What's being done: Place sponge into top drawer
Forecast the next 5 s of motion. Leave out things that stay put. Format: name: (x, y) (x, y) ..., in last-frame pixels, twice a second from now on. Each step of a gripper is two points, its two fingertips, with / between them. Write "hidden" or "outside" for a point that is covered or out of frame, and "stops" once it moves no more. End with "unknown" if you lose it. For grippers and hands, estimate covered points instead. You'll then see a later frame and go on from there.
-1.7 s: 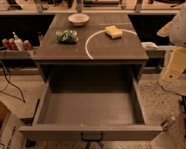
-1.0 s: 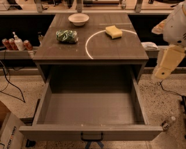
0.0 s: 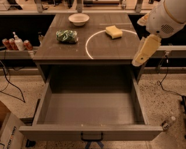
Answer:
robot gripper: (135, 63)/(138, 22) (131, 61)/(136, 23) (127, 59)/(134, 23) (123, 56)/(132, 23) (119, 52)/(130, 22) (116, 51)/(128, 22) (113, 49)/(126, 22) (111, 48)/(125, 22) (111, 46)/(125, 22) (110, 44)/(125, 23) (110, 42)/(125, 23)

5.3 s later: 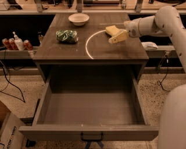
yellow sponge: (114, 32) (114, 32) (114, 32) (113, 32) (110, 33) (109, 31) (108, 27) (106, 33) (104, 38) (102, 42) (96, 54)
robot gripper: (110, 41)/(124, 23) (109, 40)/(123, 24) (108, 39)/(122, 25) (108, 37)/(118, 27) (109, 35)/(114, 29) (110, 34)/(113, 28) (110, 31)/(113, 23) (110, 38)/(112, 27) (109, 45)/(110, 32) (106, 49)/(107, 36) (101, 61)/(102, 49)

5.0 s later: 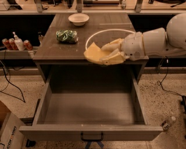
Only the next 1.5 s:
yellow sponge: (96, 54) (93, 76) (95, 91) (97, 100)
robot gripper: (101, 61)/(102, 49) (98, 81)/(99, 70) (98, 96)/(100, 86) (99, 105)/(102, 95)

